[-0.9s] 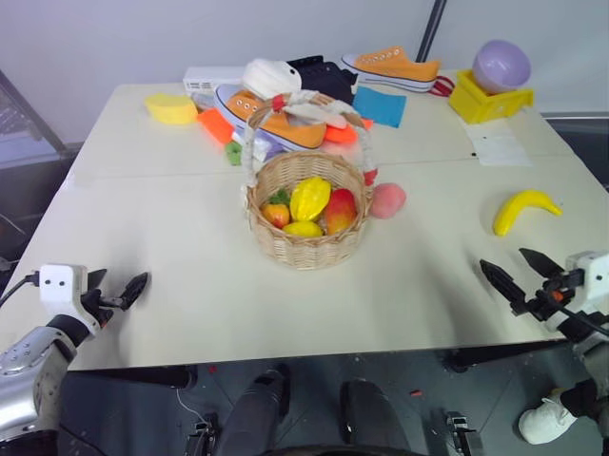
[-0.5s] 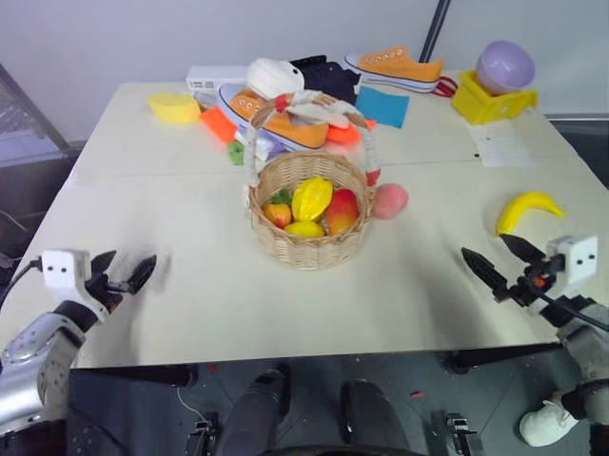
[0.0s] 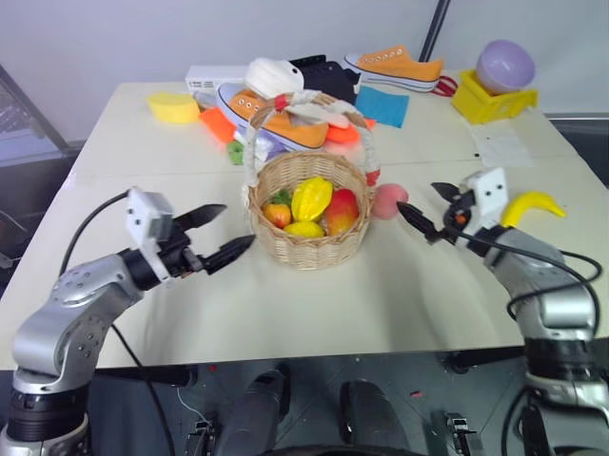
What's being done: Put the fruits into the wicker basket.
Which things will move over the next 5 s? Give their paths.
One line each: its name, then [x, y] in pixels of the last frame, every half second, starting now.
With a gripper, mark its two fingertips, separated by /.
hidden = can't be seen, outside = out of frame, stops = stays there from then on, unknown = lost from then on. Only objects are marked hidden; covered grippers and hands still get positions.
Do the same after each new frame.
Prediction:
pink peach: [387, 200] [383, 197] [381, 194] [436, 205] [373, 202] [318, 202] [316, 203] [315, 204] [315, 204] [314, 197] [317, 194]
yellow banana: [522, 205] [522, 205] [522, 205] [522, 205] [522, 205] [522, 205] [502, 202] [481, 199] [396, 207] [306, 213] [296, 212]
left gripper: [227, 206]/[256, 236] [247, 209]/[275, 244] [263, 212]/[290, 250] [238, 214]/[264, 248] [261, 216]/[285, 255] [292, 220]/[315, 264] [278, 217]/[302, 258] [264, 215]/[289, 252] [248, 211]/[273, 247] [242, 211]/[266, 247] [259, 206]/[284, 246]
right gripper: [396, 201]/[430, 183] [381, 196]/[408, 182] [369, 191]/[391, 181] [426, 204]/[452, 186] [404, 215]/[433, 189] [431, 216]/[472, 196] [443, 219]/[475, 203] [456, 222]/[479, 210] [402, 238]/[417, 224] [306, 235]/[322, 208] [338, 217]/[357, 184]

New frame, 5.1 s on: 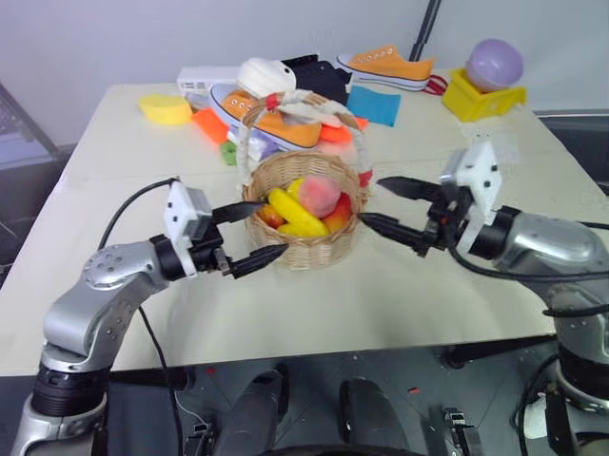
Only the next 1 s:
pink peach: [319, 195] [323, 192] [458, 153]
yellow banana: [297, 213] [301, 210] [426, 150]
wicker basket: [307, 198] [308, 194] [455, 150]
left gripper: [265, 203]/[289, 245] [277, 200]/[303, 240] [284, 198]/[309, 237]
right gripper: [357, 215]/[376, 181] [346, 163]/[367, 153] [501, 148]/[510, 138]

